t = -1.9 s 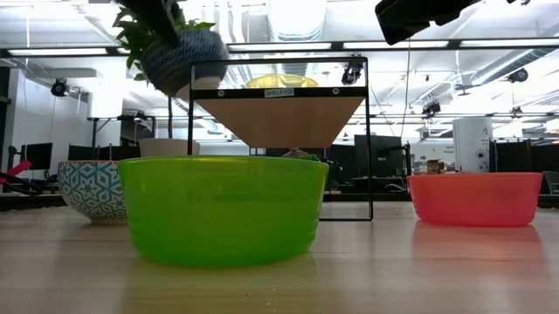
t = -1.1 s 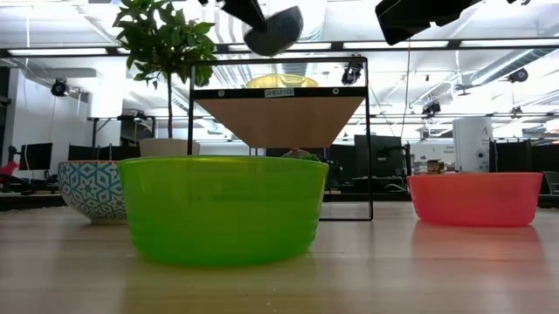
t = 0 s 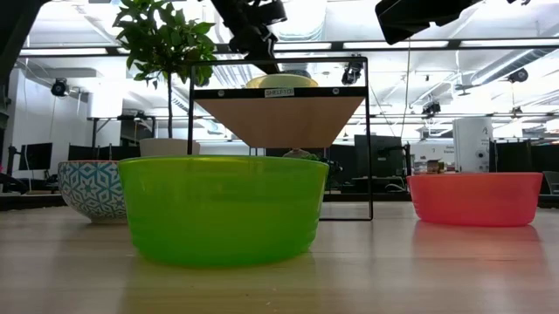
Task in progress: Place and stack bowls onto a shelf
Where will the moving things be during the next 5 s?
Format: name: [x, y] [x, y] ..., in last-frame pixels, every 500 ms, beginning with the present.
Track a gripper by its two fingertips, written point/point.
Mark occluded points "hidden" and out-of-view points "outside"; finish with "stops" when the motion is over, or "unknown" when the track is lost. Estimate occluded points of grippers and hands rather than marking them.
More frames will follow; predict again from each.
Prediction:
red plastic bowl: [475, 199] [475, 199] [475, 199] [475, 199] [475, 199] [475, 199] [475, 199] [475, 199] [475, 199] [475, 199] [458, 133]
robot's left gripper: [279, 78]/[279, 78] [283, 83]/[282, 83] [273, 66]/[270, 67] [259, 28]/[254, 19] outside [208, 27]/[202, 22] [206, 31]/[200, 27] stops
robot's right gripper: [388, 21]/[388, 21] [389, 21]/[388, 21] [388, 20]/[388, 20] [388, 20]/[388, 20] [371, 15]/[371, 15] [358, 36]/[358, 37] [392, 69]/[392, 69] [415, 94]/[415, 102] [445, 168]/[445, 169] [447, 190]/[446, 189] [455, 177]/[455, 177]

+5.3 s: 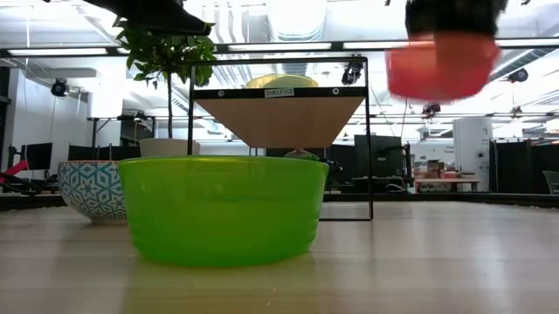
red plastic bowl: [442, 66] [358, 5] [300, 17] [288, 58] [285, 76] [283, 85] stops
teal and white patterned bowl: [107, 191] [107, 191] [107, 191] [107, 191] [107, 191] [107, 191] [107, 191] [107, 191] [107, 191] [107, 191] [111, 152]
robot's left gripper: [209, 29]/[204, 26] [210, 26]/[205, 22] [209, 29]/[204, 25] [208, 33]/[202, 30] [208, 33]/[202, 30] [208, 34]/[202, 30] [206, 37]/[201, 33] [178, 74]/[174, 65] [130, 85]/[120, 73] [110, 141]/[92, 133] [89, 190]/[56, 192]
robot's right gripper: [439, 95]/[439, 95] [366, 26]/[366, 26] [312, 38]/[312, 38] [303, 79]/[303, 79] [301, 83]/[303, 85] [304, 63]/[309, 70] [325, 30]/[326, 36] [377, 29]/[374, 36] [395, 54]/[390, 59] [403, 54]/[397, 60] [404, 55]/[397, 61]

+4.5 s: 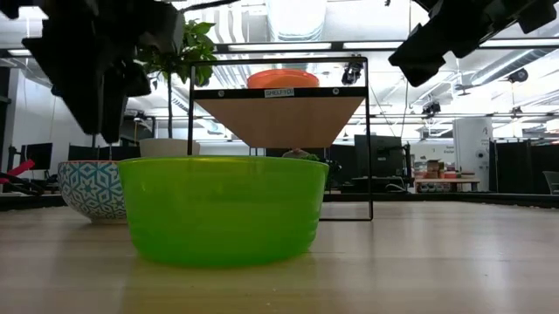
teal and white patterned bowl: [107, 191] [111, 152] [116, 113] [154, 54] [228, 5] [269, 40] [279, 76] [280, 83] stops
robot's left gripper: [110, 141]/[92, 133] [89, 190]/[56, 192] [63, 180]/[62, 180] [132, 1]/[131, 1] outside [272, 31]/[272, 31] [280, 71]/[280, 71] [281, 73]/[281, 72] [289, 48]/[288, 45] [271, 45]/[269, 41] [266, 46]/[264, 42]
robot's right gripper: [403, 54]/[397, 60] [404, 55]/[397, 61] [404, 55]/[397, 61] [405, 55]/[398, 60] [413, 49]/[405, 55] [413, 50]/[405, 55] [413, 50]/[405, 55] [412, 48]/[404, 54] [411, 48]/[403, 54] [408, 44]/[400, 50] [407, 42]/[399, 48]

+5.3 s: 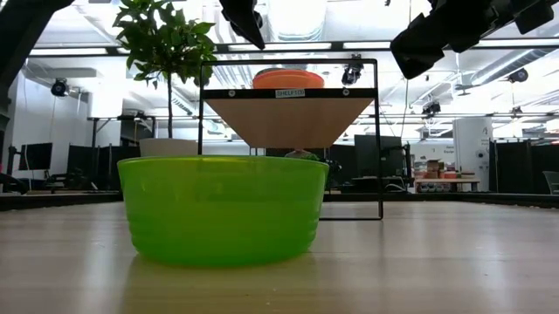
robot's left gripper: [263, 48]/[260, 43] [256, 40]/[255, 37] [253, 61]/[253, 61] [254, 80]/[255, 80] [260, 84]/[260, 83] [246, 90]/[246, 90] [255, 99]/[256, 99] [264, 94]/[264, 94] [257, 91]/[257, 90] [273, 37]/[272, 33] outside
robot's right gripper: [408, 43]/[400, 49] [409, 44]/[402, 50] [409, 43]/[402, 50] [410, 44]/[402, 50] [410, 44]/[402, 50] [410, 44]/[402, 50] [409, 45]/[401, 51] [408, 45]/[401, 51] [408, 45]/[401, 51] [407, 43]/[400, 50] [457, 13]/[448, 23]

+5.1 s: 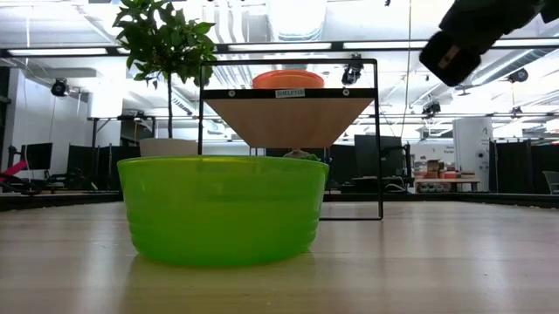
robot's right gripper: [462, 15]/[454, 25] [503, 73]/[498, 80] [521, 98]/[517, 104] [520, 97]/[517, 103] outside outside outside outside outside outside [334, 9]/[334, 9]

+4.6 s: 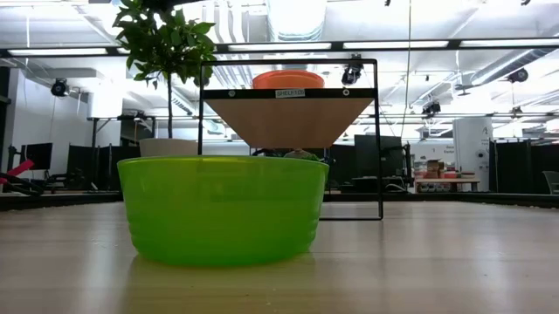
purple plastic bowl: hidden hidden [291, 68] [291, 73] [292, 82] stops
robot's left gripper: outside outside outside outside outside outside outside outside [188, 77]/[187, 61] [151, 130]/[157, 123] [149, 160]/[169, 148]
robot's right gripper: outside [324, 23]/[324, 23] [305, 71]/[305, 71] [309, 73]/[309, 74] [308, 71]/[310, 77] [309, 66]/[313, 73] [313, 47]/[315, 53] outside outside outside outside

